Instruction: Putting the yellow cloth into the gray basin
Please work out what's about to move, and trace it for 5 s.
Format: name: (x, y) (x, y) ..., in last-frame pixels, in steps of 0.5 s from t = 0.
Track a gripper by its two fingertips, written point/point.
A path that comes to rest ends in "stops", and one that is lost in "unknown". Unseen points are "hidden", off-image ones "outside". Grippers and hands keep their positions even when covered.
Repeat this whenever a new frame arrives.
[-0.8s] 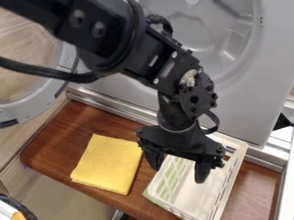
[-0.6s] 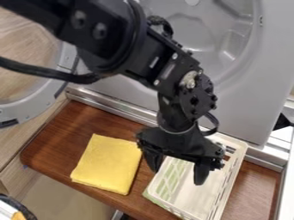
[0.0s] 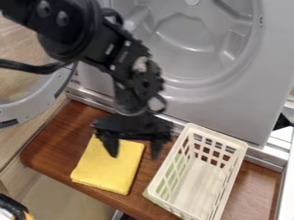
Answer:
yellow cloth: (108, 164) (108, 164) (108, 164) (109, 164) (116, 147) (124, 127) (143, 99) (162, 69) (164, 54) (156, 54) (161, 57)
black robot gripper: (114, 157)/(154, 159) (103, 161)/(137, 160) (97, 167)/(129, 167) (103, 170)/(124, 170) (113, 150)/(129, 151) (122, 126)/(135, 127) (141, 95)/(152, 97) (160, 65)/(170, 67) (161, 51)/(172, 54) (151, 51)/(164, 55) (145, 49)/(171, 52)

